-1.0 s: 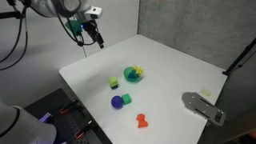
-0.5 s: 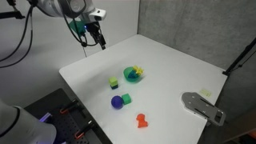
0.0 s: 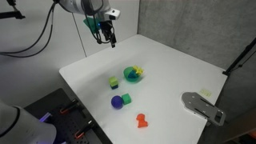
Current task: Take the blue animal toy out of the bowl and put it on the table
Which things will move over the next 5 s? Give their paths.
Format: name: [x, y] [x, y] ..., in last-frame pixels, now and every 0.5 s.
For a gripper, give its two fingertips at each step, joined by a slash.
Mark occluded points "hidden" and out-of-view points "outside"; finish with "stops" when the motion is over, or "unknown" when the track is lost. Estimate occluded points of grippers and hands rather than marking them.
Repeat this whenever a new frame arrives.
blue animal toy: [133, 74] [133, 74] [133, 74] [133, 74] [133, 74] [133, 74] [133, 74] [134, 71] [135, 74] [136, 77] [138, 84]
gripper: [113, 48]/[107, 42] [122, 51]/[117, 45] [128, 62]/[124, 56] [132, 68]/[127, 63] [134, 72]/[129, 68] [135, 74]/[130, 71] [134, 73]/[132, 72] [134, 67]/[133, 66] [134, 63]/[133, 62] [137, 70]/[136, 69] [138, 83]/[137, 82]

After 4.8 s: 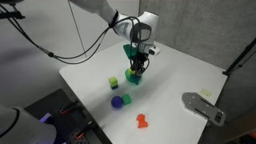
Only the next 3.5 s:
blue animal toy: [137, 79] [140, 92] [140, 101] [136, 99] stops
gripper: [137, 77]/[136, 75] [141, 92]/[141, 90] [144, 98]/[142, 91] [142, 90]/[140, 80] [132, 75]/[129, 66] [123, 66]/[117, 58] [121, 57]/[113, 50] [118, 55]/[110, 48]

